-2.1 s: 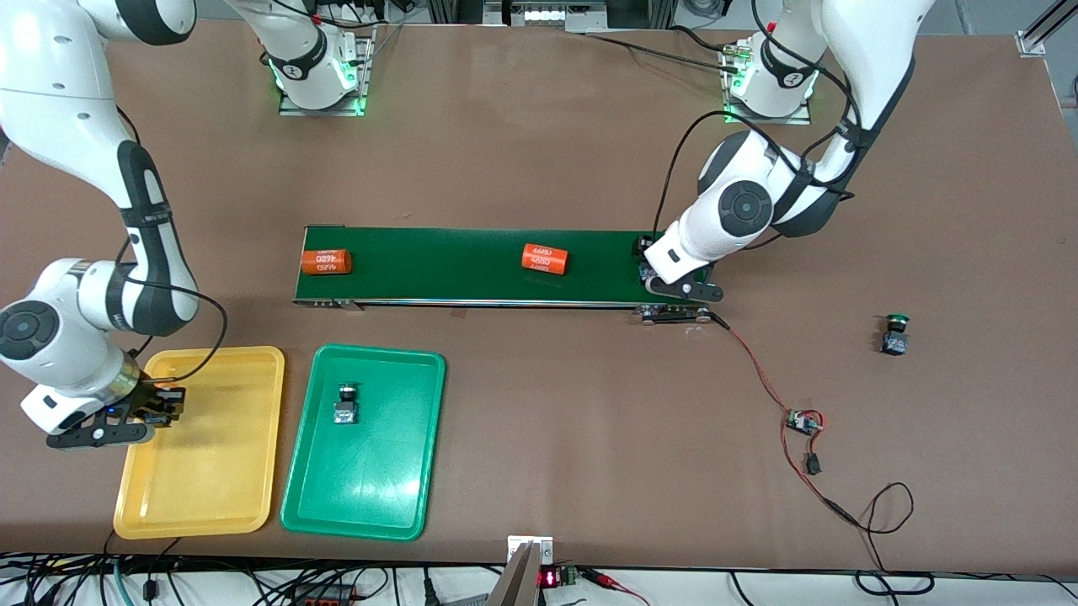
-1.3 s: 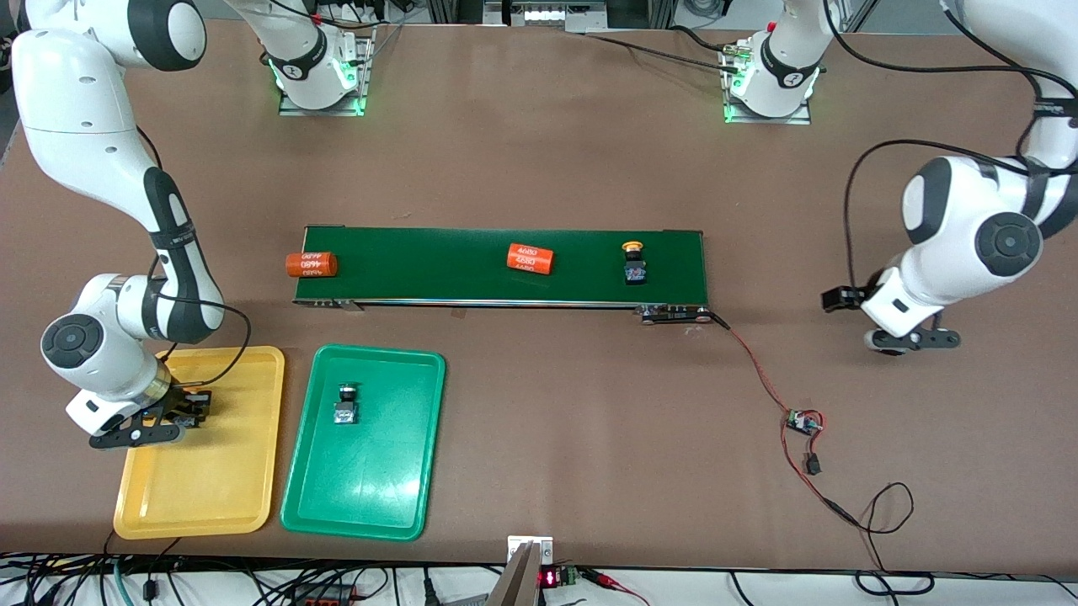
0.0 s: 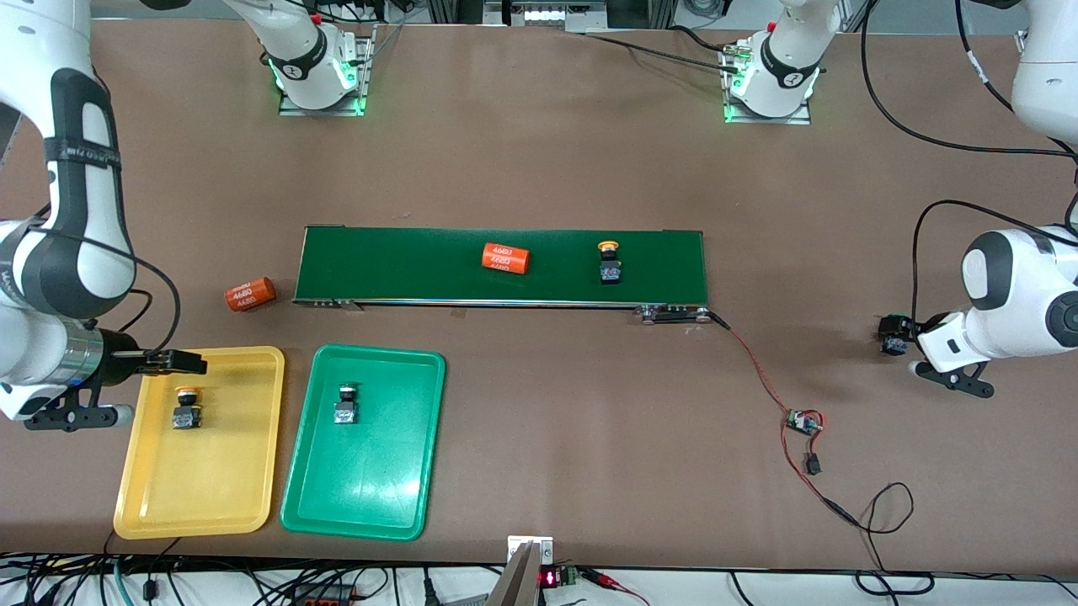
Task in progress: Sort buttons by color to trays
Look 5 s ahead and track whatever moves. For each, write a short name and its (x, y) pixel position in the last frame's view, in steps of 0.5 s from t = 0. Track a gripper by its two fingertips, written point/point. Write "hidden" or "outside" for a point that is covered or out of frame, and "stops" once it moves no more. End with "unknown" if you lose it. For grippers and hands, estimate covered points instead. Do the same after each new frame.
orange cylinder: (505, 258) (495, 258) (486, 258) (477, 258) (467, 258) (457, 258) (448, 258) (438, 258) (428, 258) (420, 258) (411, 257)
yellow push button: (610, 263) (599, 262) (589, 261) (579, 261) (570, 261) (561, 261) (552, 261) (542, 261) (533, 261) (523, 261) (514, 261)
green push button: (896, 333) (896, 333) (896, 333) (896, 333) (896, 331) (824, 308) (745, 282) (678, 261) (652, 257) stops
robot's left gripper: (883, 334)/(927, 348) (878, 332)/(920, 347) (876, 332)/(918, 346) (883, 336)/(904, 342) (885, 333)/(903, 340) (822, 312)/(841, 321) (729, 286)/(748, 291) (671, 265)/(690, 267) (645, 262)/(663, 264) (645, 262)/(663, 264) (637, 263)/(678, 268)
robot's right gripper: (160, 369)/(204, 368) (207, 346)/(253, 347) (191, 316)/(240, 317) (111, 274)/(169, 273) (105, 234)/(162, 237) (128, 234)/(187, 238) (145, 239)/(204, 241) (224, 239)/(280, 243) (296, 242)/(349, 246) (342, 240)/(392, 247) (366, 242)/(415, 247)

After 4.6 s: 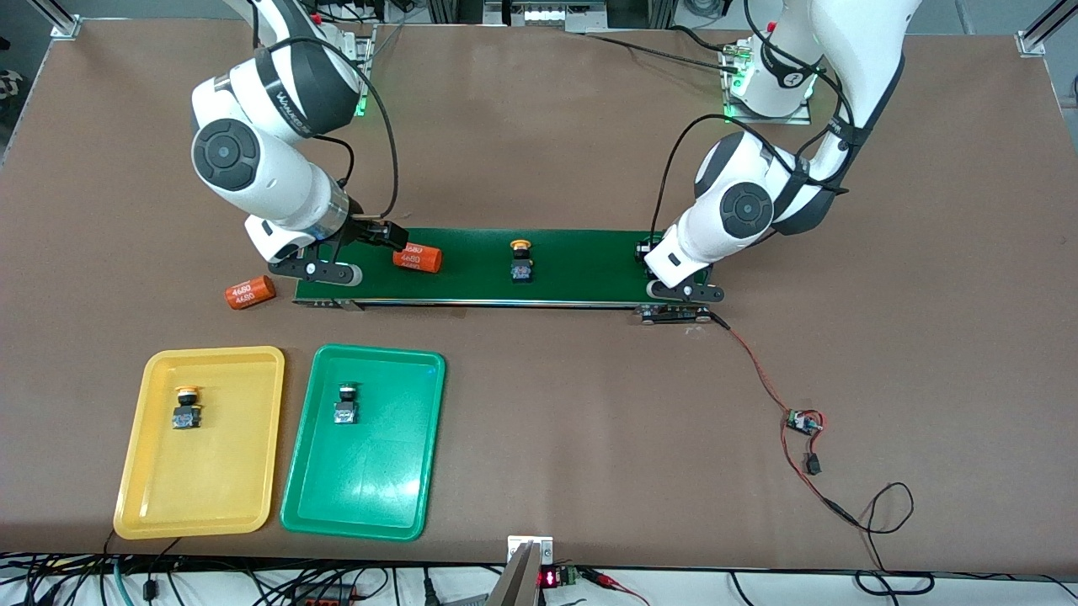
orange cylinder: (418, 258) (408, 257) (399, 256) (389, 256) (379, 256) (371, 256) (363, 256) (355, 256) (345, 255) (335, 255) (327, 254)
yellow push button: (520, 261) (512, 260) (503, 260) (494, 259) (485, 259) (475, 259) (469, 258) (463, 257) (452, 259) (435, 266) (382, 289)
green push button: (652, 258) (644, 258) (635, 259) (627, 259) (618, 258) (608, 258) (601, 258) (592, 258) (583, 258) (574, 258) (565, 258)
robot's left gripper: (644, 262)/(664, 264) (639, 264)/(685, 269) (724, 286)/(774, 282) (845, 295)/(899, 288) (911, 265)/(976, 260) (917, 257)/(984, 253) (923, 254)/(991, 249) (935, 252)/(1004, 247) (939, 244)/(1009, 243) (937, 236)/(1007, 235) (948, 228)/(1017, 225)
robot's right gripper: (348, 240)/(397, 247) (374, 243)/(422, 247) (403, 255)/(450, 256) (419, 264)/(465, 266) (427, 262)/(473, 266) (431, 258)/(476, 262) (431, 251)/(476, 255) (430, 250)/(475, 254) (423, 257)/(463, 262) (425, 267)/(445, 269) (378, 290)/(400, 295)

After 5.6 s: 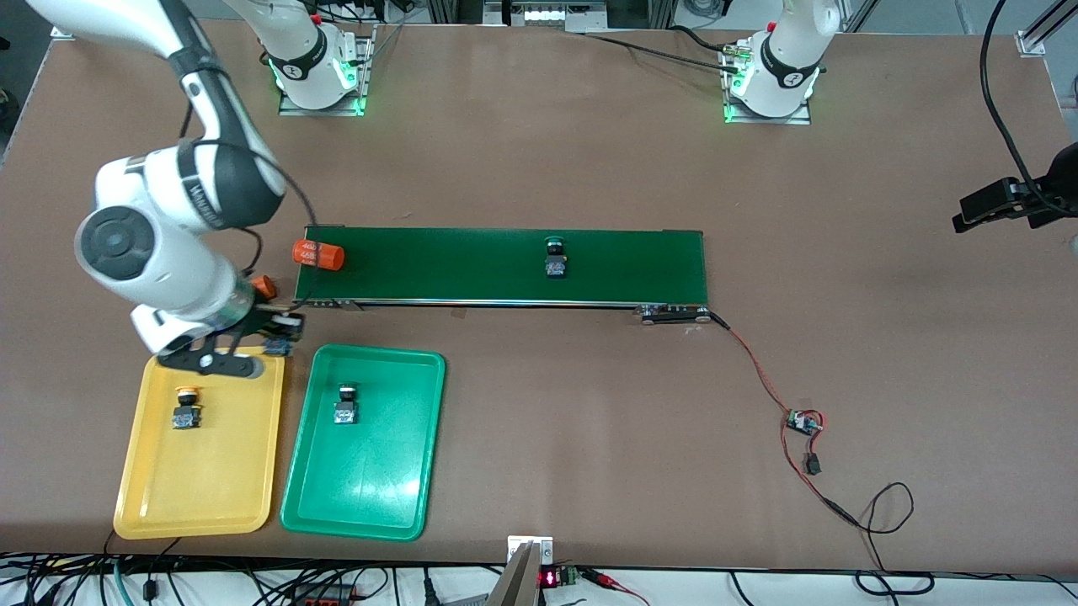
orange cylinder: (318, 254) (309, 254) (294, 252) (266, 244) (261, 242) (261, 242) (261, 242) hidden (261, 242) stops
yellow push button: (276, 337) (243, 372) (221, 399) (226, 406) stops
green push button: (556, 258) (546, 258) (536, 258) (524, 258) (514, 257) (503, 256) (493, 256) (482, 256) (473, 256) (461, 256) (453, 256)
robot's right gripper: (269, 334)/(293, 337) (212, 369)/(235, 370) (211, 403)/(233, 404) (216, 410)/(237, 411) (207, 408)/(254, 409) (195, 399)/(244, 400) (213, 343)/(265, 349) (288, 287)/(340, 299) (358, 270)/(408, 276) (402, 248)/(450, 256) (411, 242)/(456, 250)

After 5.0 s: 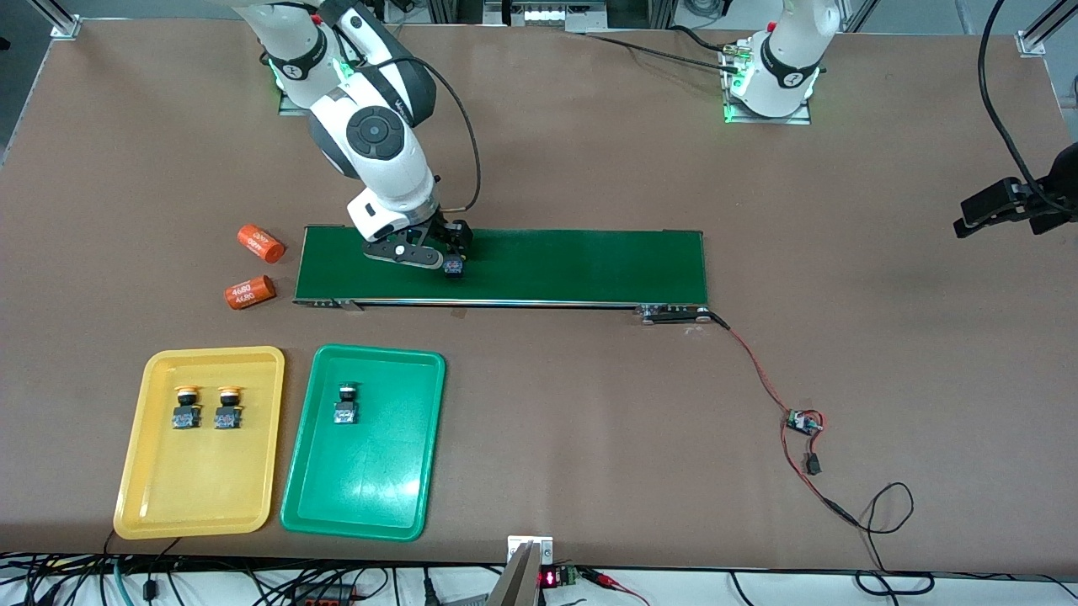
green push button: (453, 256) (445, 256) (436, 259) (427, 261) (403, 278) (373, 339) (369, 381) (386, 397) (392, 403) stops
robot's left gripper: (957, 232)/(1028, 229) (960, 234)/(1030, 230) (961, 234)/(1031, 230) (964, 234)/(1034, 230) (963, 235)/(1031, 231) (963, 235)/(1031, 231) (963, 240)/(1032, 237) (944, 245)/(1011, 238) stops
robot's right gripper: (411, 243)/(456, 251) (413, 245)/(458, 252) (419, 252)/(455, 258) (421, 261)/(440, 264) (385, 291)/(405, 294) (348, 349)/(370, 351) (358, 387)/(379, 389) (377, 402)/(396, 402) (380, 402)/(399, 403) (372, 410)/(409, 411) (346, 419)/(392, 422)

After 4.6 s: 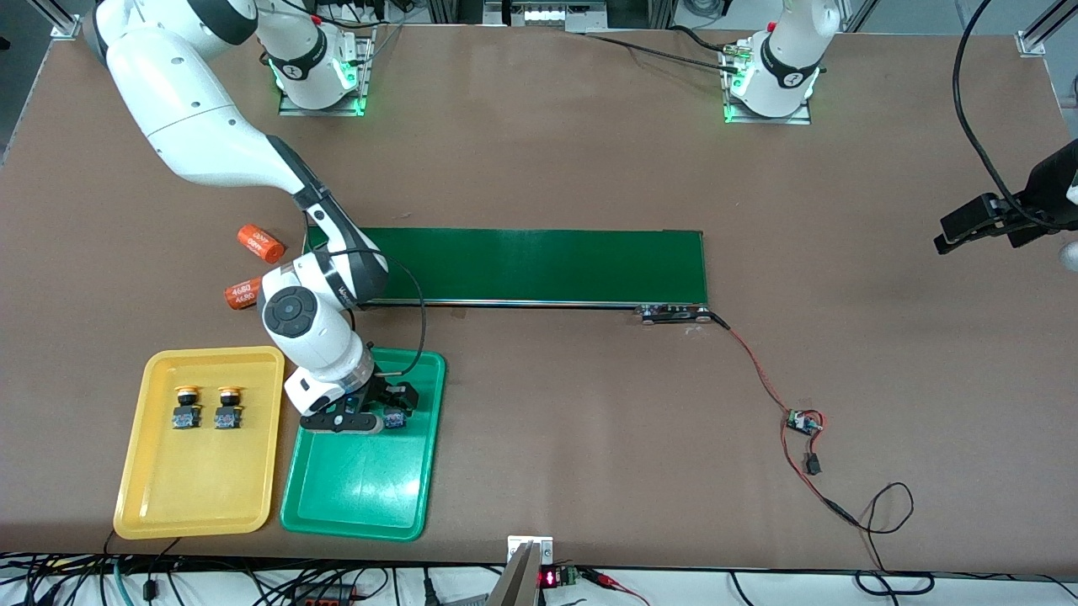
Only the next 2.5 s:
robot's right gripper: (368, 412)/(407, 413) (332, 417)/(380, 421) (253, 378)/(308, 384) (145, 316)/(206, 320) (62, 244)/(133, 248) (68, 224)/(134, 223)

